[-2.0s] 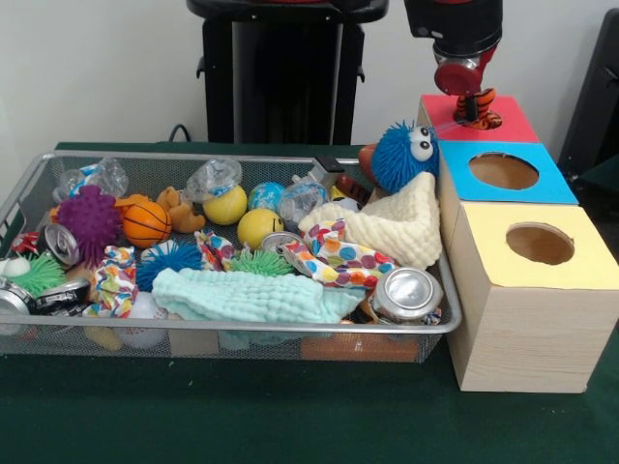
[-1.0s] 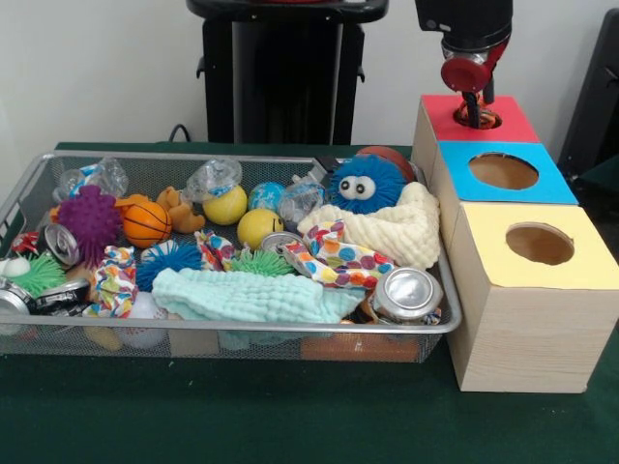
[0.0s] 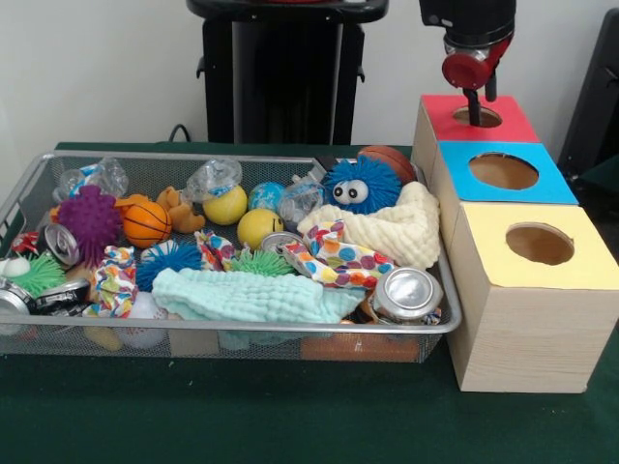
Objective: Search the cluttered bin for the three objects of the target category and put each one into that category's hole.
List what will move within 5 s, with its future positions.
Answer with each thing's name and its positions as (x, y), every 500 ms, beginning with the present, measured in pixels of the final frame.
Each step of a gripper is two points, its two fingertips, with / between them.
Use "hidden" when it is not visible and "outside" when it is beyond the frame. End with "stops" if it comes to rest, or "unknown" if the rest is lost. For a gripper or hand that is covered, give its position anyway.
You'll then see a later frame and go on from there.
gripper: (489, 103)/(480, 122) (476, 101)/(464, 119) (449, 88)/(431, 105) (399, 77)/(377, 93) (303, 105)/(275, 119) (224, 130)/(191, 143) (150, 139)/(114, 151) (119, 158)/(84, 169) (121, 173)/(88, 185) (129, 178)/(98, 190) (153, 179)/(124, 192)

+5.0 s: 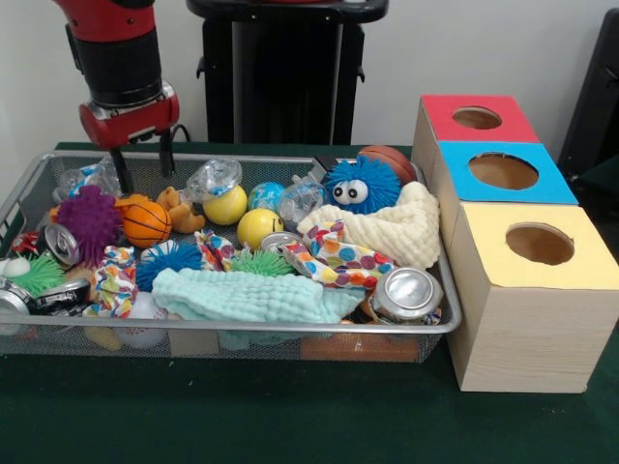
small orange basketball: (147, 224) (147, 224) (147, 224) (148, 224) (150, 223) (152, 220) stops
gripper: (163, 181)/(135, 194) (183, 184)/(156, 198) (191, 189)/(165, 203) (185, 190)/(161, 203) (189, 188)/(165, 202) (191, 187)/(169, 200) (193, 188)/(172, 201) (194, 189)/(174, 203) (201, 189)/(182, 203) (206, 189)/(187, 203) (206, 190)/(188, 203)

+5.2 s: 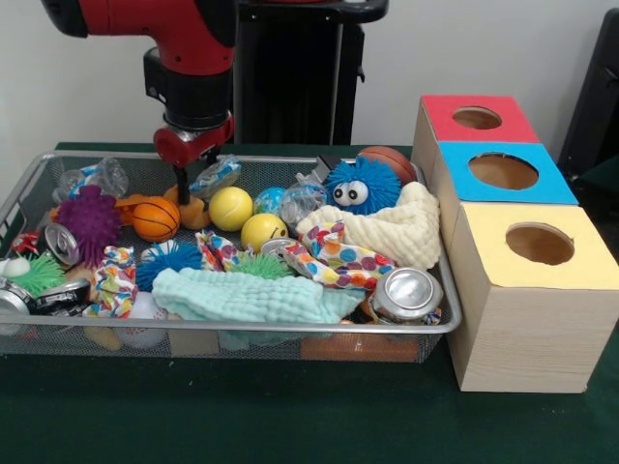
small brown plush animal: (187, 208) (187, 207) (187, 207) (186, 207) (185, 209) (179, 211) (176, 211) (176, 212) (175, 210) stops
crushed clear plastic bottle: (216, 177) (219, 176) (221, 176) (220, 176) (215, 179) (206, 199) (204, 215) (205, 217) (202, 211) stops
gripper: (206, 190)/(188, 203) (209, 187)/(193, 200) (209, 188)/(193, 200) (208, 188)/(192, 200) (200, 192)/(183, 204) (188, 207)/(169, 219) (186, 222)/(166, 234) (186, 223)/(166, 235) (186, 212)/(166, 224) (187, 202)/(167, 216) (190, 202)/(171, 216)

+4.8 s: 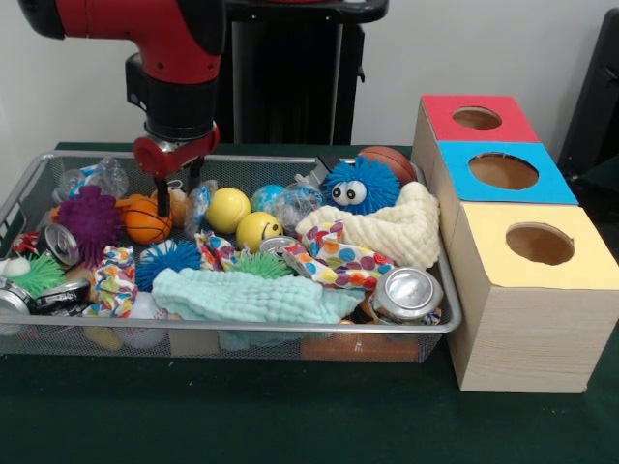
crushed clear plastic bottle: (200, 208) (202, 206) (202, 207) (200, 209) (200, 209) (200, 209) (200, 209) (199, 213) (194, 219) stops
gripper: (188, 202)/(168, 216) (192, 198)/(173, 211) (192, 178)/(174, 191) (182, 165)/(163, 177) (186, 173)/(167, 185) (195, 188)/(174, 199) (195, 191)/(174, 202) (180, 200)/(158, 211) (173, 217)/(151, 228) (170, 219)/(157, 225) (167, 215)/(163, 217)

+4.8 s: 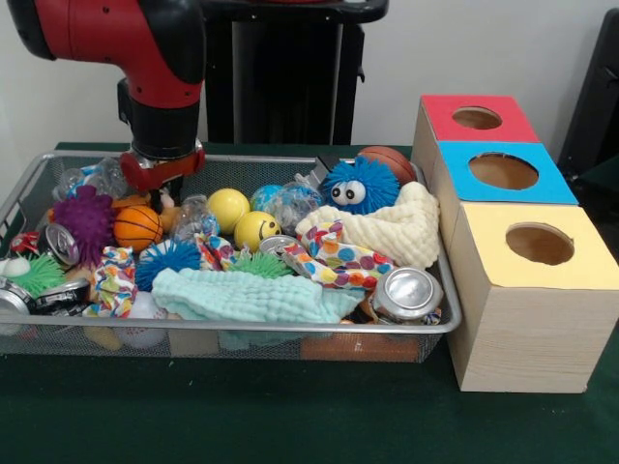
small brown plush animal: (168, 212) (176, 194) (197, 170) (225, 151) (265, 127) (359, 103) (454, 88) (509, 93) (520, 101) (516, 101) (495, 107)
gripper: (166, 220)/(161, 222) (175, 202)/(170, 204) (197, 173)/(193, 175) (218, 162)/(214, 164) (268, 132)/(264, 134) (352, 110)/(348, 112) (449, 93)/(446, 95) (514, 98)/(512, 101) (514, 107)/(512, 109) (513, 107)/(511, 109) (492, 113)/(489, 115)

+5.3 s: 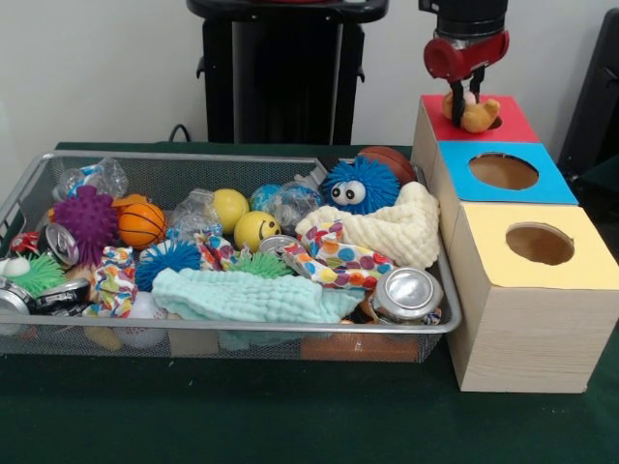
small brown plush animal: (470, 113) (466, 114) (467, 114) (468, 114) (472, 113) (478, 111) (483, 110) (482, 112) (474, 130) hidden hidden
gripper: (467, 119)/(464, 121) (461, 121)/(457, 123) (461, 121)/(458, 123) (461, 122)/(458, 123) (464, 121)/(460, 122) (475, 116)/(472, 119) (479, 117)/(475, 119) (476, 121)/(472, 123) (463, 148)/(460, 149) (459, 159)/(456, 160) (468, 158)/(457, 164)

